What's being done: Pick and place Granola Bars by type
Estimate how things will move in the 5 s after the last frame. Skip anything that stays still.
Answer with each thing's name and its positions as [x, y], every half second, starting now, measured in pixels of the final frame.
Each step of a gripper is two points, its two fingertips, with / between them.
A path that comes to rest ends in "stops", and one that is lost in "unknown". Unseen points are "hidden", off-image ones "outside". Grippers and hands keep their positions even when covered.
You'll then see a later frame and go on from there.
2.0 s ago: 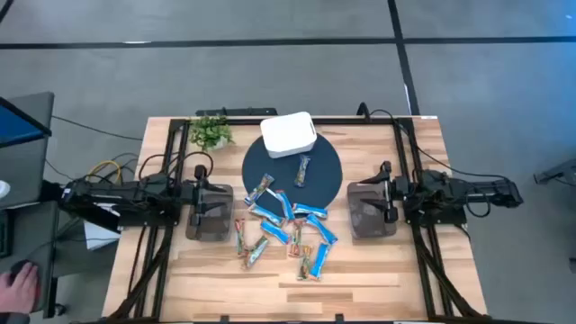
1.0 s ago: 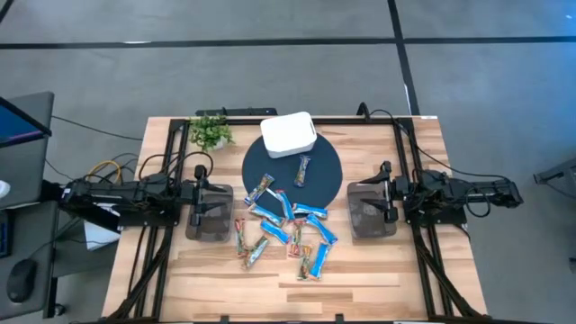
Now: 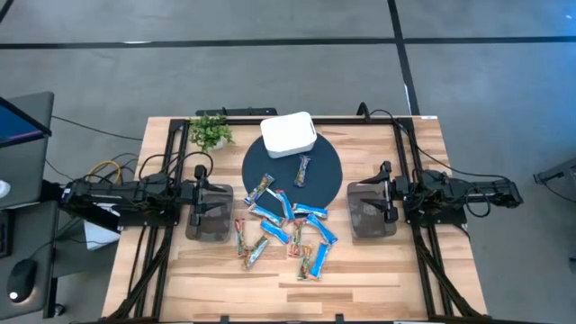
robot's left gripper: [227, 192]/[226, 203] [227, 192]/[226, 202] [227, 189]/[226, 195] [223, 171]/[223, 174] [223, 173]/[223, 174] [209, 164]/[205, 170] [216, 167]/[211, 173] [222, 177]/[217, 183] [226, 180]/[222, 186] stops
robot's right gripper: [360, 199]/[359, 183] [360, 199]/[359, 183] [360, 199]/[359, 183] [364, 195]/[360, 182] [367, 171]/[364, 166] [377, 157]/[371, 156] [356, 165]/[351, 158] [320, 209]/[324, 198] [322, 229]/[330, 217] [319, 232]/[328, 221] [318, 234]/[328, 223]

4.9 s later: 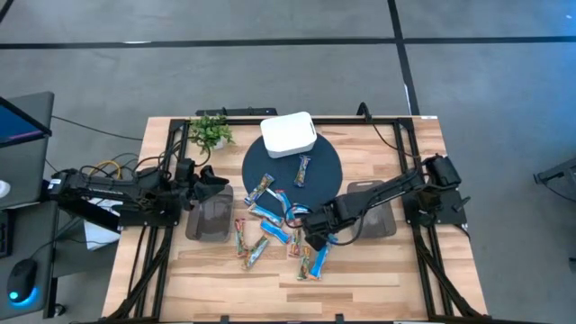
blue granola bar: [321, 229] [321, 229] [321, 229] hidden hidden hidden [291, 141] stops
robot's left gripper: [229, 181]/[225, 186] [230, 179]/[227, 185] [230, 180]/[228, 185] [231, 179]/[229, 184] [231, 179]/[229, 184] [232, 181]/[230, 185] [231, 178]/[230, 182] [231, 175]/[230, 178] [231, 175]/[230, 178] [238, 194]/[237, 200] [255, 211]/[254, 221]
robot's right gripper: [320, 234]/[329, 223] [318, 233]/[328, 223] [319, 232]/[325, 226] [320, 230]/[322, 228] [310, 231]/[310, 231] [292, 196]/[292, 196] [293, 135]/[293, 135] [286, 126]/[286, 126] [283, 133]/[289, 125] [288, 162]/[290, 149] [314, 158]/[318, 146]

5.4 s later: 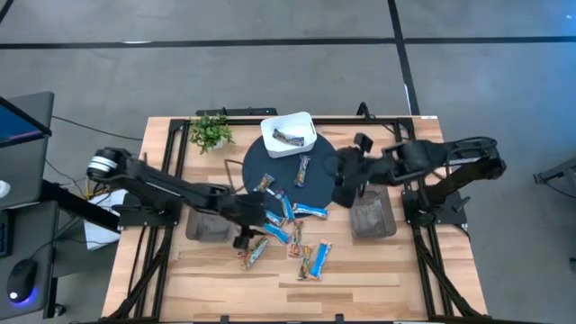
blue granola bar: [275, 231] [275, 231] [275, 231] [270, 220] [243, 212] [211, 209] [211, 215] [212, 220] stops
robot's left gripper: [270, 224]/[267, 234] [273, 225]/[269, 234] [267, 226]/[266, 228] [270, 217]/[270, 219] [219, 201]/[219, 203] [200, 208]/[201, 212] [209, 206]/[213, 216] [224, 200]/[226, 210] [223, 197]/[226, 207] stops
robot's right gripper: [328, 174]/[332, 162] [336, 188]/[342, 176] [338, 188]/[344, 177] [338, 183]/[344, 172] [338, 179]/[344, 167] [334, 183]/[340, 171] [319, 208]/[322, 197] [308, 220]/[309, 209] [307, 216]/[309, 206] [312, 212]/[312, 209] [308, 208]/[309, 206]

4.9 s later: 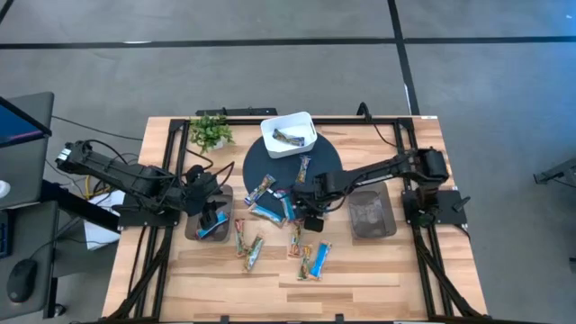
blue granola bar: [309, 207] [327, 196] [358, 191] [367, 199] [366, 205] [364, 210] stops
robot's left gripper: [223, 193]/[227, 203] [224, 193]/[227, 202] [225, 187]/[229, 197] [227, 186]/[231, 196] [227, 186]/[231, 195] [235, 179]/[240, 189] [256, 183]/[260, 192] [259, 189]/[263, 197] [263, 187]/[266, 195] [261, 186]/[264, 195] [263, 189]/[264, 191]
robot's right gripper: [310, 209]/[310, 207] [327, 196]/[327, 194] [360, 196]/[361, 194] [365, 202]/[366, 201] [370, 202]/[373, 199] [348, 203]/[353, 196] [343, 200]/[347, 193] [342, 199]/[346, 193] [340, 200]/[344, 194] [336, 203]/[340, 197] [336, 203]/[340, 197]

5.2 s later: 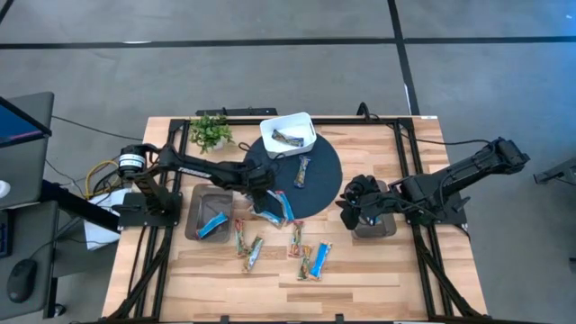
blue granola bar with nut picture: [257, 188] hidden [281, 142] [283, 137] stops
robot's left gripper: [264, 189]/[264, 190] [284, 172]/[284, 173] [285, 138]/[285, 138] [283, 129]/[284, 130] [277, 127]/[281, 136] [263, 176]/[262, 186] [235, 190]/[236, 200] [223, 194]/[225, 204] [224, 196]/[226, 206] [224, 192]/[227, 203] [224, 190]/[227, 201]
robot's right gripper: [336, 202]/[340, 197] [336, 202]/[340, 197] [336, 199]/[340, 193] [336, 198]/[340, 193] [333, 198]/[338, 193] [329, 219]/[330, 211] [319, 239]/[318, 231] [319, 261]/[316, 253] [321, 267]/[317, 260] [322, 260]/[319, 253] [321, 256]/[320, 252]

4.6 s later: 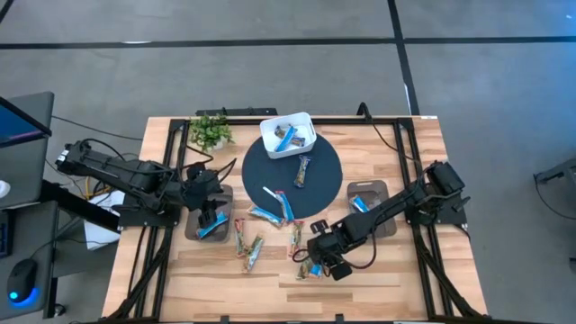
blue granola bar: [320, 259] [319, 256] [319, 250] [338, 226] [366, 197] [370, 198] [370, 205] [371, 211] [371, 212] [371, 212] hidden
robot's left gripper: [224, 192]/[227, 203] [224, 190]/[227, 200] [224, 189]/[228, 199] [225, 184]/[228, 194] [224, 175]/[229, 185] [224, 173]/[229, 183] [224, 173]/[229, 183] [237, 182]/[240, 193] [245, 218]/[243, 229] [258, 234]/[254, 244] [261, 239]/[258, 249]
robot's right gripper: [322, 260]/[319, 252] [322, 255]/[321, 252] [322, 251]/[322, 251] [332, 228]/[332, 228] [378, 198]/[378, 198] [373, 199]/[374, 198] [357, 208]/[363, 202] [311, 213]/[314, 205] [309, 220]/[311, 212] [310, 229]/[312, 221] [316, 232]/[317, 224]

